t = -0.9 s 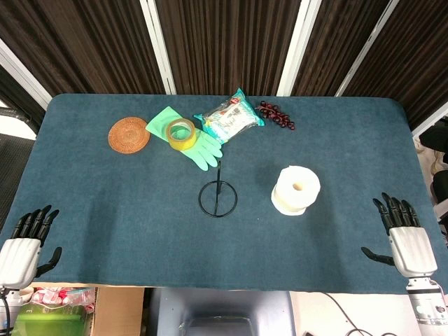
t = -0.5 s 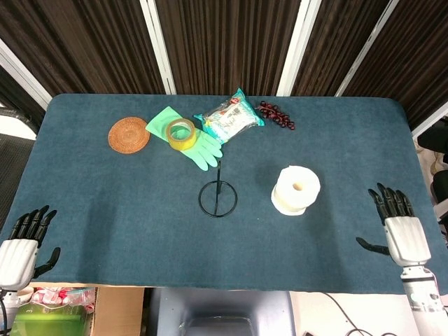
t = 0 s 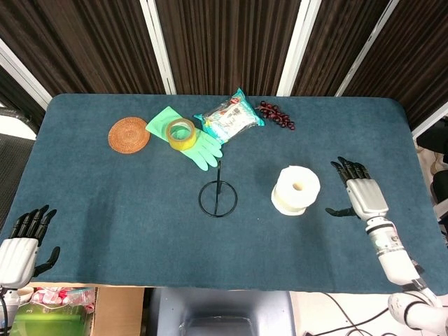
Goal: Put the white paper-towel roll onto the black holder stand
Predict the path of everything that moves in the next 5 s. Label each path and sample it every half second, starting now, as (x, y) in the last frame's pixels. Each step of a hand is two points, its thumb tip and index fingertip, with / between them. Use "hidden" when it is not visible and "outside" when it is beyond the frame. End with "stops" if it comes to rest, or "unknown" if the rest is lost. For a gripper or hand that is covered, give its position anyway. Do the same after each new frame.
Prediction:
white paper-towel roll: (295, 190) (295, 190) (295, 189) (298, 179) (278, 160) (229, 150) (211, 150) (213, 151) (218, 156) (214, 178) (212, 190)
left hand: (58, 248)/(55, 210) (59, 248)/(57, 210) (58, 247)/(55, 210) (59, 247)/(56, 210) (58, 247)/(54, 209) (53, 245)/(49, 207) stops
right hand: (326, 209)/(332, 162) (308, 205)/(311, 161) (305, 204)/(305, 168) (305, 193)/(309, 156) (285, 178)/(294, 137) (237, 171)/(247, 127) (217, 168)/(227, 127) (218, 166)/(228, 128) (223, 171)/(232, 134) (249, 191)/(259, 141) (296, 222)/(305, 167)

